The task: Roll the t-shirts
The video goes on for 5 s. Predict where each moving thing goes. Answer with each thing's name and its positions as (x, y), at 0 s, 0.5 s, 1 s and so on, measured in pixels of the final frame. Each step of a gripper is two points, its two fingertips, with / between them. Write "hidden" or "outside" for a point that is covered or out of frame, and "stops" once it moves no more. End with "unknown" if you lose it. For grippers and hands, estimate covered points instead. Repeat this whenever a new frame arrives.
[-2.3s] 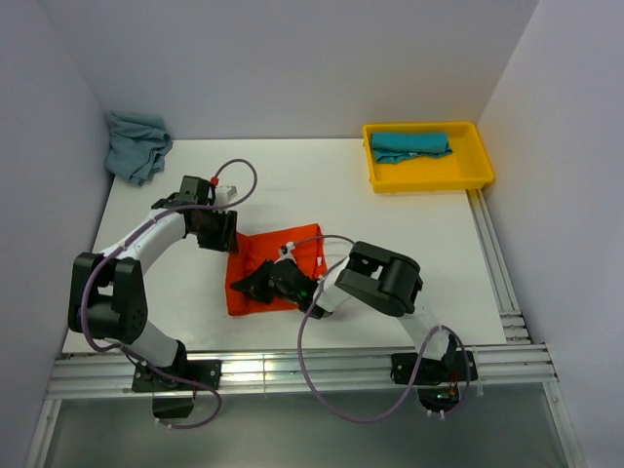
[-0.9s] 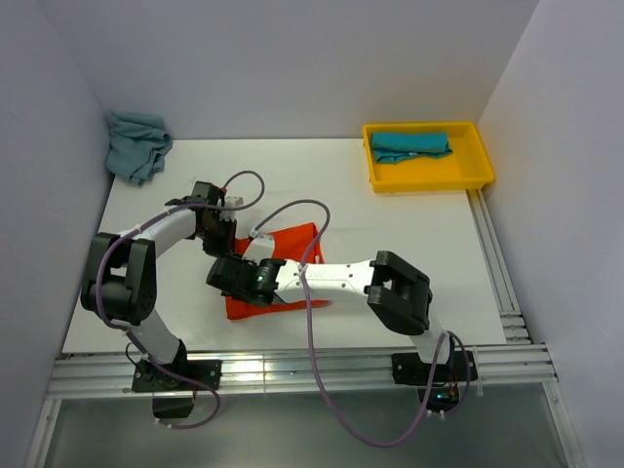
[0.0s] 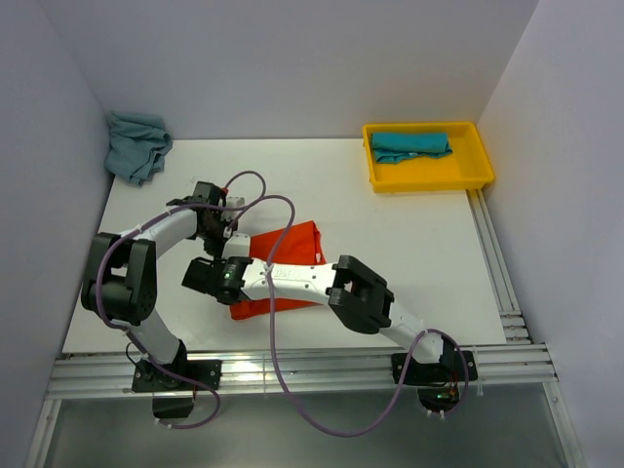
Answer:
robot's left gripper: (235, 261)/(236, 261) (235, 261)/(236, 261) (233, 260)/(238, 261) (227, 247)/(242, 250) (227, 245)/(241, 247) (227, 253)/(240, 255) (232, 259)/(235, 260) stops
robot's right gripper: (225, 286)/(240, 286) (228, 289)/(244, 290) (233, 293)/(242, 293) (229, 292)/(232, 292) (230, 287)/(232, 289) (231, 284)/(232, 287) (227, 287)/(234, 296) (234, 292)/(248, 299) (215, 278)/(224, 279) (227, 283)/(238, 283) (230, 284)/(244, 283)

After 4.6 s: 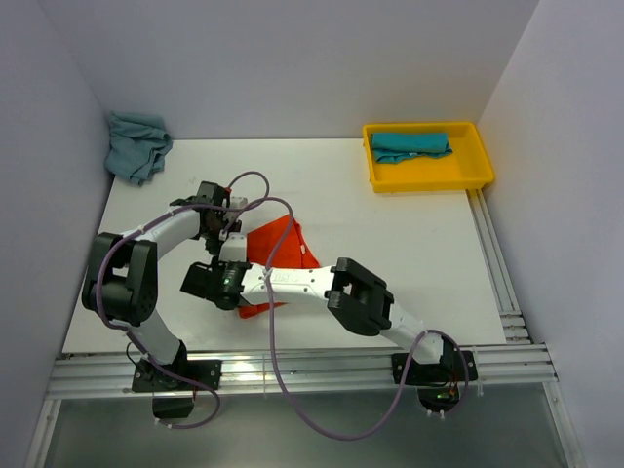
orange t-shirt: (275, 268) (276, 267) (278, 267) (279, 266) (265, 268) (257, 271) (258, 272) stops
robot's left gripper: (234, 260)/(238, 261) (234, 260)/(238, 261) (233, 260)/(239, 261) (232, 261)/(241, 262) (229, 254)/(242, 256) (226, 249)/(239, 251) (225, 251)/(238, 253) (230, 256)/(237, 257) stops
robot's right gripper: (226, 283)/(239, 283) (231, 285)/(245, 283) (235, 288)/(250, 287) (239, 293)/(255, 290) (237, 293)/(241, 293) (229, 292)/(232, 294) (236, 288)/(237, 291) (230, 288)/(232, 293) (234, 291)/(244, 300) (222, 280)/(232, 283) (225, 283)/(236, 284)

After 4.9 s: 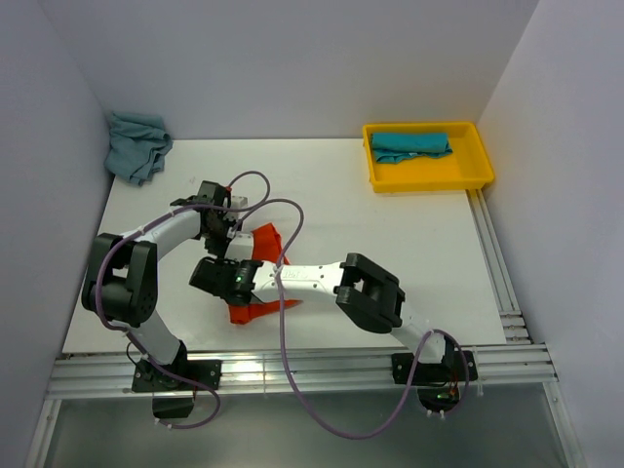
orange t-shirt: (258, 276) (263, 275) (267, 274) (269, 273) (269, 271) (258, 271) (246, 271) (253, 270) (255, 267) (253, 264) (252, 263)
robot's left gripper: (231, 259)/(237, 260) (232, 259)/(238, 260) (232, 259)/(238, 260) (232, 259)/(239, 260) (231, 259)/(240, 261) (228, 246)/(244, 249) (223, 241)/(239, 244) (225, 246)/(239, 248) (228, 249)/(244, 253) (226, 244)/(244, 249) (232, 249)/(251, 255)
robot's right gripper: (225, 283)/(236, 284) (231, 285)/(248, 284) (242, 301)/(257, 299) (243, 302)/(259, 299) (253, 301)/(258, 300) (244, 300)/(248, 300) (234, 298)/(237, 300) (243, 293)/(244, 296) (237, 288)/(238, 290) stops

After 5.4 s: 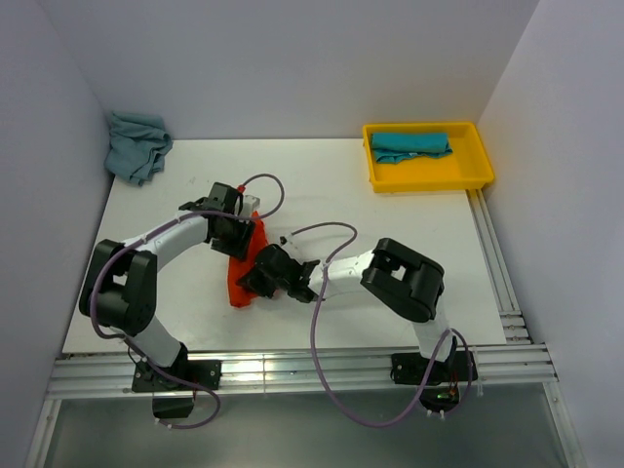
robot's right gripper: (240, 282)/(242, 284) (256, 262)/(270, 269) (276, 252)/(292, 257) (258, 246)/(274, 251) (263, 255)/(263, 255) (265, 268)/(265, 268) (268, 271)/(268, 271) (268, 277)/(279, 280) (218, 270)/(228, 271) (218, 273)/(227, 274) (228, 283)/(236, 284)

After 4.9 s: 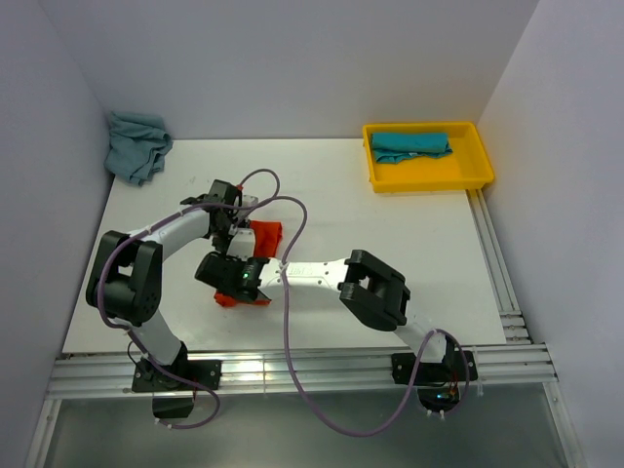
robot's left gripper: (238, 257)/(242, 258) (233, 256)/(248, 260) (234, 246)/(253, 252) (227, 242)/(245, 248) (236, 251)/(242, 253) stops
robot's right gripper: (226, 282)/(234, 282) (229, 285)/(238, 285) (230, 287)/(239, 288) (234, 289)/(242, 290) (237, 289)/(245, 291) (237, 282)/(250, 284) (234, 287)/(249, 287) (227, 284)/(244, 284) (226, 287)/(242, 287) (225, 290)/(244, 290) (232, 292)/(238, 291)

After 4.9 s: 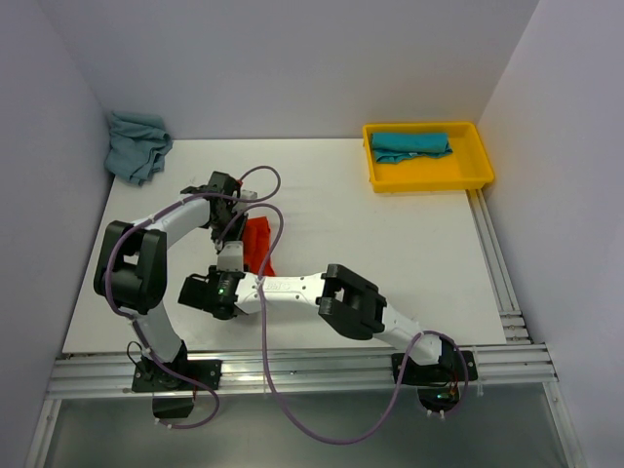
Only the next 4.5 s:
orange t-shirt: (253, 264) (250, 265) (251, 267) (252, 270) (253, 272) (254, 272) (256, 272) (259, 272) (263, 272) (265, 272)
robot's left gripper: (238, 253)/(239, 253) (234, 242)/(250, 247) (228, 230)/(244, 235) (237, 257)/(251, 261) (241, 261)/(252, 264) (241, 261)/(252, 264) (241, 261)/(252, 264) (242, 261)/(253, 264) (243, 261)/(254, 264) (243, 256)/(259, 262)
robot's right gripper: (226, 291)/(242, 291) (234, 292)/(240, 292) (240, 294)/(244, 296) (241, 298)/(243, 300) (245, 294)/(255, 302) (241, 286)/(251, 289) (241, 287)/(250, 287) (240, 290)/(256, 290) (249, 297)/(266, 296) (261, 298)/(266, 297)

